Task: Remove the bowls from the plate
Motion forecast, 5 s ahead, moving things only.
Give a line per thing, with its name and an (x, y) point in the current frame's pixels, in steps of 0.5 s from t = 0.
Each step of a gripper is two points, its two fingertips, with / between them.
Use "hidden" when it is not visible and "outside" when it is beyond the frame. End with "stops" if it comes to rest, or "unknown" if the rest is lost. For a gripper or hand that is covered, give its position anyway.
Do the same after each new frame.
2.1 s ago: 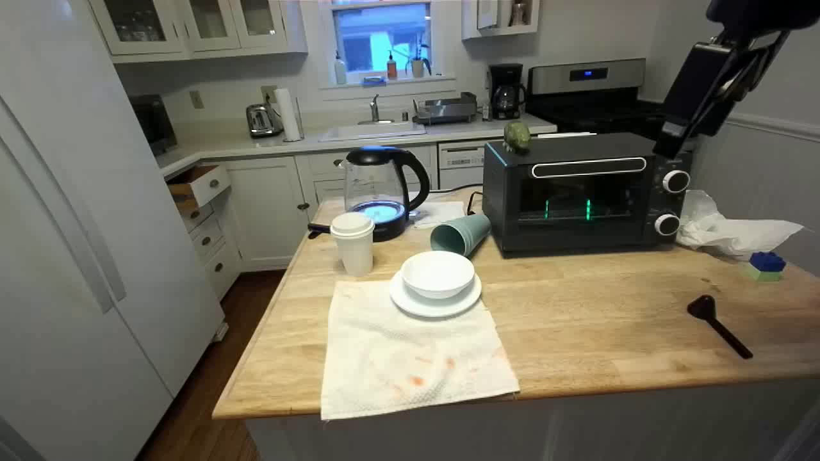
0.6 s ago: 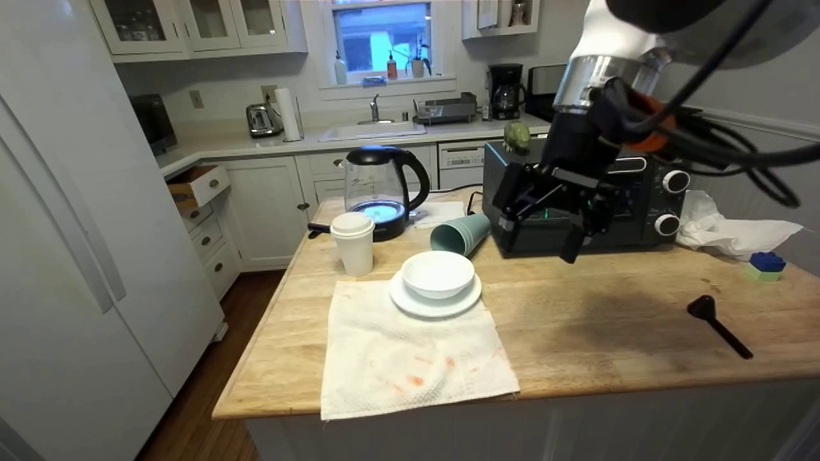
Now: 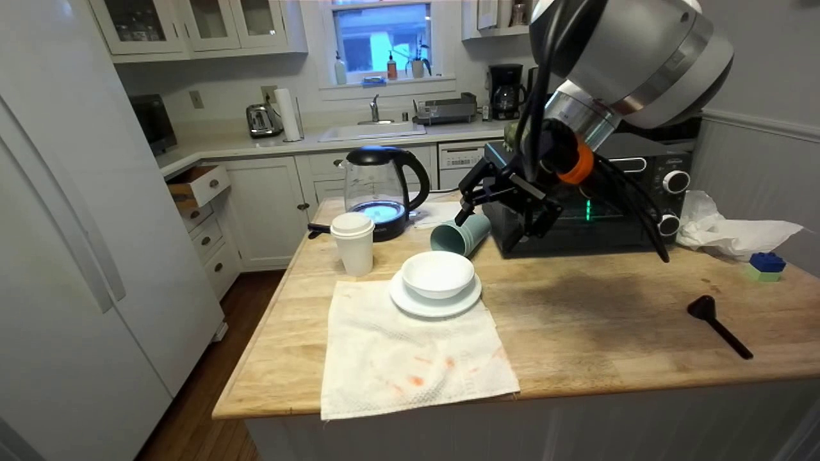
stacked white bowls: (437, 275) (437, 275) (437, 275) (437, 275) (434, 275) (430, 273) (425, 261) (421, 238) (411, 228) (406, 228) (400, 229)
gripper: (504, 248)/(460, 226) (501, 248)/(457, 225) (506, 269)/(463, 246) (491, 277)/(452, 252) (472, 283)/(448, 266) (461, 285)/(457, 281) (459, 278)/(455, 275) (453, 251)/(449, 248) (439, 241)/(436, 238) (433, 246)/(430, 243) (426, 244)/(423, 241)

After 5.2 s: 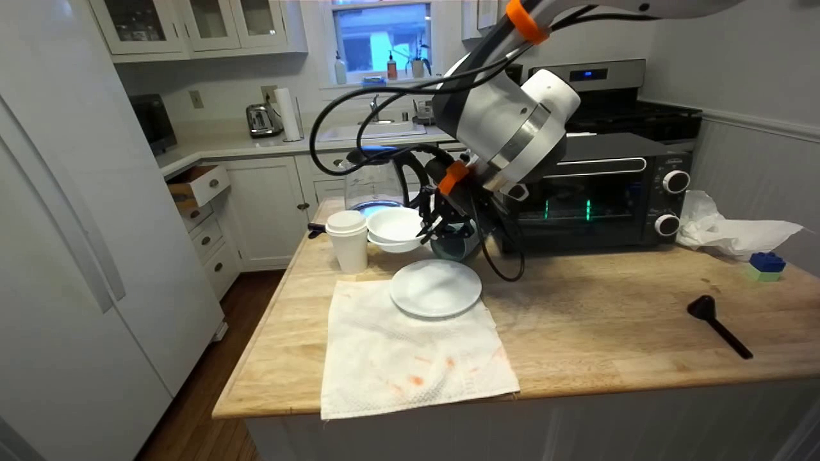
stacked white bowls: (398, 229) (387, 229) (393, 232) (396, 240) (398, 245) stops
gripper: (423, 242)/(420, 238) (412, 241)/(409, 238) (418, 243)/(415, 240) (423, 256)/(420, 253) (422, 255)/(419, 252) (419, 252)/(416, 249) (412, 252)/(409, 249) (418, 255)/(406, 244) (421, 249)/(394, 225) (445, 249)/(407, 224) (544, 255)/(493, 247)

